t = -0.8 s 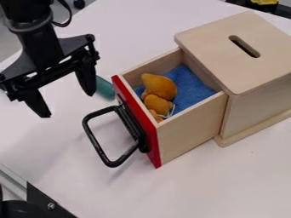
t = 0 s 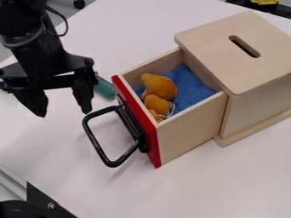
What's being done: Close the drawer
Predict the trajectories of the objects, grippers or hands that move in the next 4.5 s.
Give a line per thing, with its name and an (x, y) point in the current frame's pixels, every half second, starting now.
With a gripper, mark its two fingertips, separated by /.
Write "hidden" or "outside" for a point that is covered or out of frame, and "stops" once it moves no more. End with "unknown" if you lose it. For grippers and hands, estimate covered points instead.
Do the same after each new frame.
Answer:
wooden drawer with red front and black handle: (167, 107) (167, 107) (167, 107) (172, 106) (175, 104) (185, 98) (214, 83) (230, 76) (235, 73) (236, 73)
black robot gripper: (42, 116)/(87, 113) (71, 116)/(105, 133) (104, 114)/(127, 140) (109, 111)/(129, 135) (112, 107)/(131, 130) (122, 97)/(139, 117) (150, 77)/(167, 96) (166, 73)/(185, 92) (171, 71)/(191, 91) (165, 60)/(189, 82)

